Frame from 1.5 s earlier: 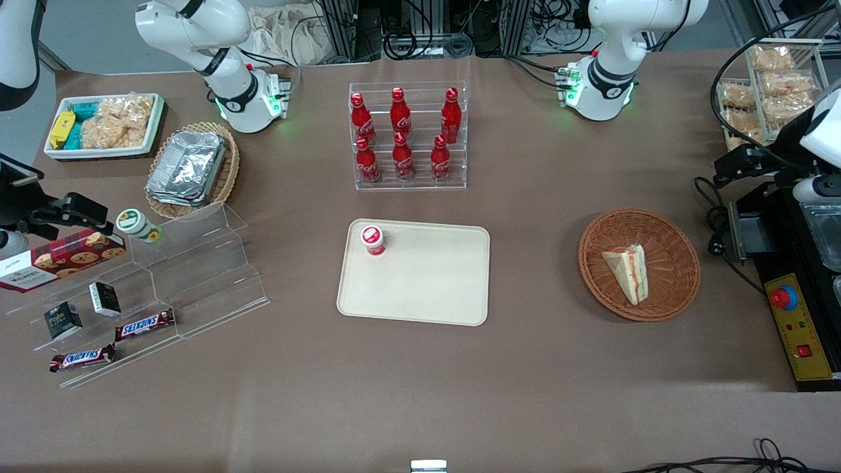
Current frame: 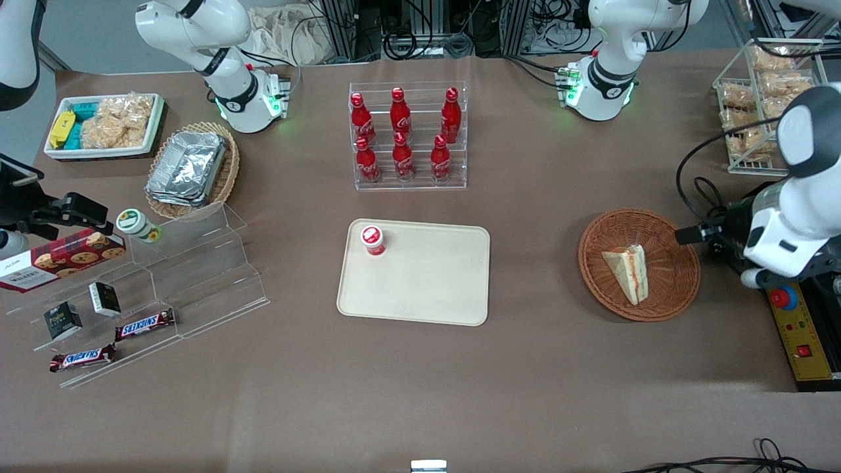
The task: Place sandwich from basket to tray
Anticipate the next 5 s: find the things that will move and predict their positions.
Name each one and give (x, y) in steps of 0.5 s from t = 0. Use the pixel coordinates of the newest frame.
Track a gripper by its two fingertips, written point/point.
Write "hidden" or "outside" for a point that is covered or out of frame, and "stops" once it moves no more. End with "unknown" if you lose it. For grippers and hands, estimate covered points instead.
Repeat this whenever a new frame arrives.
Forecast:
wrapped triangular sandwich: (628, 272) (628, 272) (628, 272) (628, 272) (638, 269) (649, 256) (606, 229) (564, 202) (543, 188) hidden hidden
gripper: (681, 244)/(724, 231) (648, 268)/(685, 256) (622, 280)/(654, 265) (616, 274)/(642, 263) (628, 267)/(636, 264) (666, 245)/(675, 243) (664, 196)/(674, 194) (576, 154)/(585, 151) (520, 211)/(528, 209) (481, 262)/(488, 260) (470, 270)/(476, 268)

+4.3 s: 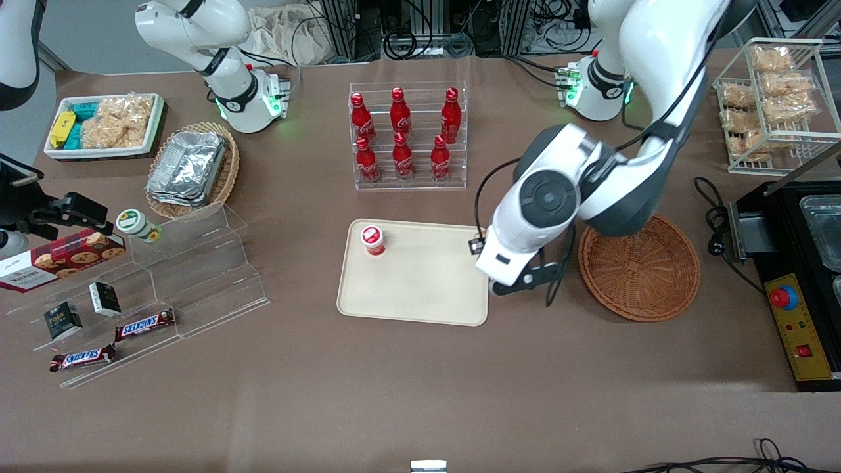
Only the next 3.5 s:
gripper: (494, 251)/(502, 249) (470, 269)/(477, 267) (462, 268)/(469, 266) (449, 278)/(477, 268) (504, 277)/(542, 255) (581, 263)/(621, 237) (645, 245)/(691, 225) (709, 212)/(760, 200)

